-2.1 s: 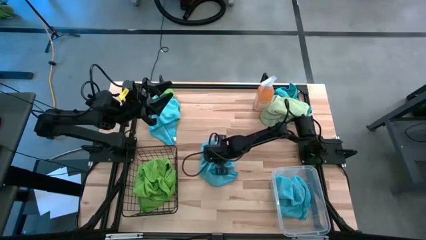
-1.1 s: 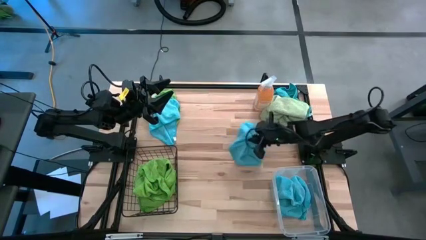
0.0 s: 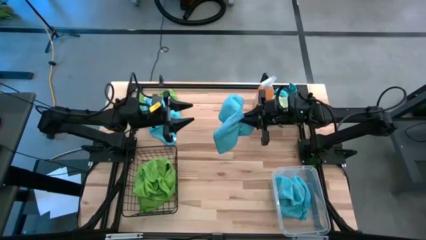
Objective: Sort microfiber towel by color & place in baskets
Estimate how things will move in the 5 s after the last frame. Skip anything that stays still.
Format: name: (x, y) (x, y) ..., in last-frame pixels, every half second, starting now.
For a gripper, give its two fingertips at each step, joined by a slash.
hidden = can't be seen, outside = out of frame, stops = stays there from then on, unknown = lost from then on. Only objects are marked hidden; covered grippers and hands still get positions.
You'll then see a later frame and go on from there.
blue microfiber towel: (231, 124) (230, 125) (255, 172) (290, 196) (296, 201) stops
robot's left gripper: (193, 106)/(194, 118) (194, 106)/(195, 118) (193, 105)/(195, 118) (193, 105)/(195, 118) (193, 104)/(195, 117) (192, 102)/(195, 115) (192, 102)/(195, 115) (192, 102)/(195, 115) (192, 102)/(195, 115) (192, 102)/(194, 115) (187, 99)/(189, 112)
robot's right gripper: (237, 118)/(237, 118) (236, 119)/(236, 119) (257, 162)/(257, 162) (298, 194)/(298, 194) (300, 194)/(300, 194) (296, 195)/(296, 195) (288, 203)/(288, 203) (289, 203)/(288, 200) (291, 206)/(289, 194) (298, 206)/(295, 191) (293, 192)/(292, 176)

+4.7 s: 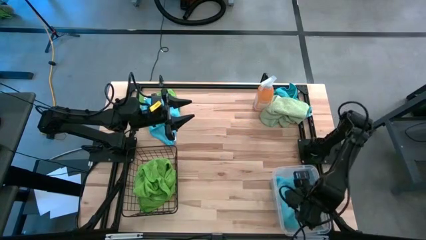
robot's left gripper: (192, 102)/(194, 115) (179, 95)/(180, 108) (175, 94)/(176, 106) (182, 100)/(184, 113) (188, 107)/(189, 120) (188, 107)/(189, 120) (169, 107)/(176, 113) (152, 115)/(160, 115) (146, 110)/(155, 109) (149, 113)/(157, 111) (154, 108)/(155, 108)
robot's right gripper: (301, 205)/(298, 190) (275, 177)/(276, 162) (225, 153)/(228, 141) (216, 128)/(216, 113) (217, 121)/(219, 106) (217, 121)/(219, 106) (217, 120)/(220, 105) (218, 120)/(221, 106) (219, 121)/(223, 107) stops

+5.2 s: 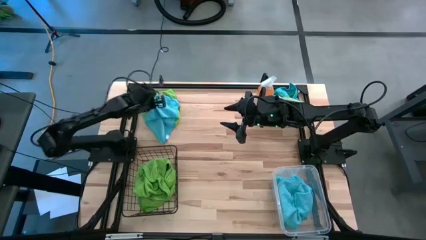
blue microfiber towel: (162, 117) (168, 112) (179, 116) (191, 119) (204, 128) (208, 130) (207, 132) (214, 131) (243, 121) (256, 121) (282, 178)
robot's left gripper: (153, 102)/(153, 102) (147, 75)/(147, 75) (157, 77)/(157, 77) (180, 106)/(180, 106) (199, 117)/(199, 117) (205, 118)/(205, 118) (205, 118)/(205, 118) (198, 115)/(199, 120) (173, 106)/(175, 114) stops
robot's right gripper: (221, 123)/(224, 109) (221, 123)/(224, 109) (221, 123)/(224, 109) (222, 126)/(224, 112) (216, 128)/(217, 113) (203, 133)/(204, 118) (203, 127)/(203, 126) (208, 126)/(208, 126) (247, 113)/(247, 113) (253, 116)/(253, 116) (282, 179)/(282, 179)

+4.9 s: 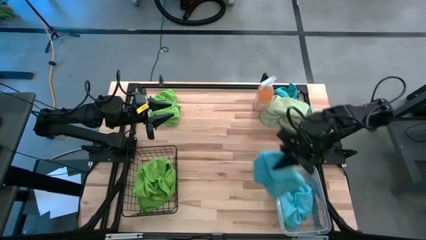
blue microfiber towel: (277, 174) (301, 192) (297, 198) (297, 201) (297, 198) (298, 194) stops
robot's right gripper: (273, 169)/(273, 169) (302, 184)/(302, 184) (299, 192)/(299, 192) (295, 205)/(295, 205) (299, 203)/(299, 203) (296, 196)/(296, 196) (298, 202)/(296, 194) (301, 205)/(299, 194) (304, 195)/(302, 183) (265, 163)/(269, 152) (234, 140)/(236, 129)

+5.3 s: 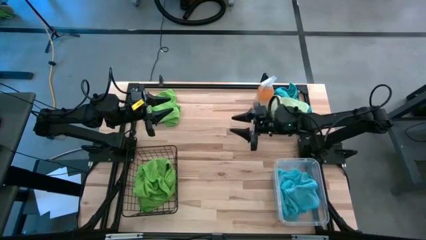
robot's right gripper: (230, 130)/(232, 119) (230, 125)/(231, 114) (230, 125)/(231, 114) (230, 126)/(231, 114) (230, 126)/(231, 115) (230, 126)/(231, 114) (230, 126)/(231, 115) (230, 126)/(231, 115) (230, 126)/(231, 115) (229, 122)/(231, 111) (230, 117)/(232, 107)

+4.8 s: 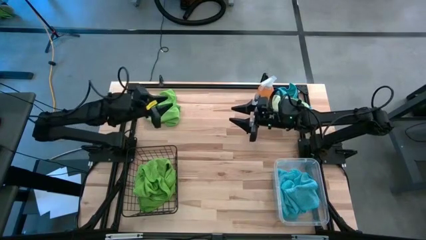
green microfiber towel: (163, 108) (163, 108) (163, 108) (164, 108) (165, 107) (171, 107) (179, 106) (186, 107) (189, 116) (181, 136) (166, 157)
robot's left gripper: (168, 98)/(172, 104) (162, 97)/(169, 100) (156, 103)/(163, 105) (158, 110)/(165, 110) (161, 113)/(166, 115) (170, 113)/(170, 113) (173, 103)/(173, 103) (179, 105)/(179, 105) (187, 112)/(187, 112) (179, 127)/(179, 127) (153, 160)/(153, 160)
robot's right gripper: (229, 119)/(231, 109) (230, 114)/(232, 104) (223, 118)/(225, 109) (223, 116)/(225, 108) (223, 116)/(225, 108) (223, 119)/(225, 111) (223, 118)/(224, 109) (225, 115)/(225, 105) (221, 120)/(221, 108) stops

